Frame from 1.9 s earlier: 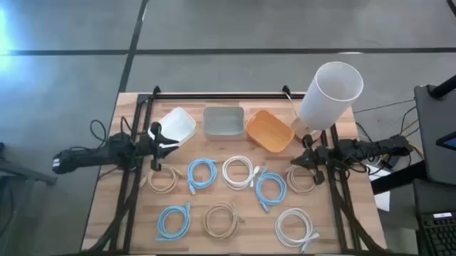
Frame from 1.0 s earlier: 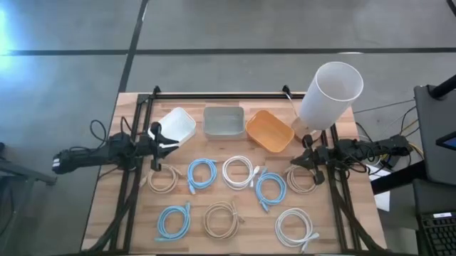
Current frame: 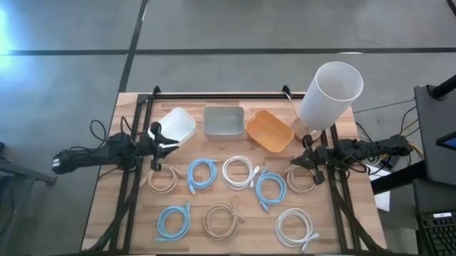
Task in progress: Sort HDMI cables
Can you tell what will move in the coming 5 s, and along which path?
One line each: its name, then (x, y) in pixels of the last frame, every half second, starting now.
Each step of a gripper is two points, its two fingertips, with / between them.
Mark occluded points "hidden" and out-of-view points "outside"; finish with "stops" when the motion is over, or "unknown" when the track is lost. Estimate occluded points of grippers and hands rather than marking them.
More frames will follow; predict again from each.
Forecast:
robot's right gripper: (291, 163)/(291, 163) (291, 163)/(291, 163) (291, 163)/(291, 163) (291, 163)/(291, 163) (291, 163)/(291, 163) (291, 163)/(291, 163) (291, 163)/(291, 163) (291, 163)/(291, 163) (291, 161)/(291, 161) (296, 147)/(296, 147) (290, 152)/(290, 151)

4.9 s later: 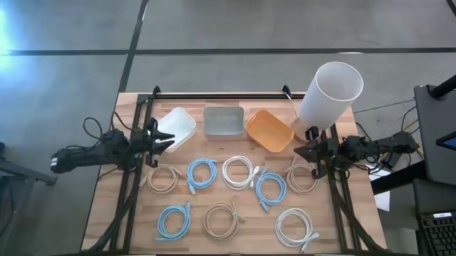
beige coiled cable: (162, 178) (162, 178) (162, 178) (162, 178) (162, 178) (162, 177) (172, 159) (178, 142) (172, 130) (168, 123) (167, 121)
robot's left gripper: (176, 136)/(176, 141) (179, 137)/(179, 144) (182, 154)/(183, 161) (173, 180)/(175, 186) (170, 183)/(173, 189) (172, 187)/(174, 191) (185, 182)/(185, 183) (189, 148)/(189, 149) (183, 129)/(184, 130) (179, 129)/(181, 130) (177, 128)/(179, 129)
robot's right gripper: (293, 151)/(293, 150) (272, 159)/(272, 152) (251, 169)/(251, 161) (246, 172)/(246, 163) stops

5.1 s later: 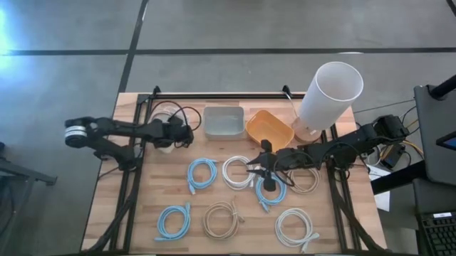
beige coiled cable: (222, 220) (222, 220) (222, 220) (222, 220) (222, 220) (222, 220) (222, 220) (222, 220) (222, 219) (221, 217) (218, 210)
robot's left gripper: (177, 129)/(179, 130) (175, 127)/(180, 129) (179, 121)/(184, 124) (204, 135)/(207, 140) (218, 177)/(217, 184) (224, 191)/(222, 198) (226, 203)/(223, 208) (226, 205)/(223, 211) (227, 199)/(225, 205) (225, 198)/(224, 202) (225, 198)/(225, 199)

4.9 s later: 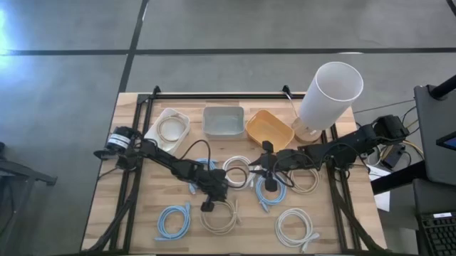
beige coiled cable: (219, 216) (215, 195) (199, 158) (188, 148) (178, 138) (169, 129) (168, 130) stops
blue coiled cable: (202, 174) (200, 170) (198, 165) stops
robot's left gripper: (226, 200)/(225, 201) (216, 180)/(216, 180) (197, 148)/(197, 149) (165, 122)/(166, 122) (154, 118)/(154, 118) (160, 120)/(161, 120) (161, 119)/(163, 121) (162, 114)/(164, 117) (203, 131)/(204, 134) (207, 144)/(208, 148) (209, 145)/(210, 149)
robot's right gripper: (249, 171)/(248, 166) (249, 171)/(248, 167) (249, 171)/(249, 167) (249, 171)/(249, 167) (250, 171)/(250, 167) (249, 171)/(249, 167) (247, 171)/(247, 165) (247, 171)/(247, 165) (248, 172)/(248, 164) (267, 170)/(269, 164) (284, 186)/(288, 182)

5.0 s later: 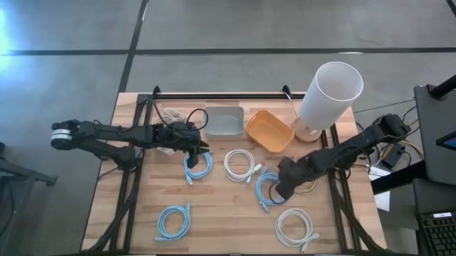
beige coiled cable: (301, 178) (301, 178) (301, 178) (297, 177) (287, 170) (273, 160) (254, 146) (245, 140) stops
blue coiled cable: (270, 189) (270, 189) (270, 189) (266, 191) (261, 193) (256, 194) stops
robot's left gripper: (209, 145)/(210, 149) (209, 145)/(210, 149) (209, 145)/(210, 149) (209, 145)/(210, 149) (211, 143)/(212, 147) (214, 143)/(215, 147) (220, 146)/(219, 151) (229, 148)/(229, 152) (229, 151)/(229, 155) (229, 143)/(229, 150) (229, 137)/(230, 147)
robot's right gripper: (284, 186)/(288, 182) (294, 189)/(297, 185) (292, 191)/(295, 187) (291, 191)/(291, 191) (284, 193)/(285, 192) (268, 172)/(268, 172) (241, 157)/(241, 156) (231, 155)/(231, 154) (232, 153)/(232, 152) stops

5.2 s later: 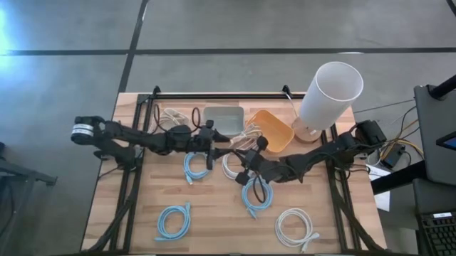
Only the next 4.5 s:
beige coiled cable: (247, 138) (247, 138) (246, 137) (233, 133) (203, 126) (179, 127) (178, 127) (177, 127) (174, 127) (173, 127)
robot's left gripper: (232, 138)/(233, 148) (240, 140)/(240, 148) (239, 144)/(239, 146) (229, 139)/(230, 140) (197, 127)/(197, 128) (181, 134)/(182, 135) (178, 128)/(179, 128) (180, 129)/(180, 130) (175, 130)/(176, 131) (165, 125)/(168, 127)
robot's right gripper: (234, 151)/(234, 150) (234, 151)/(234, 150) (233, 152)/(235, 149) (233, 161)/(236, 154) stops

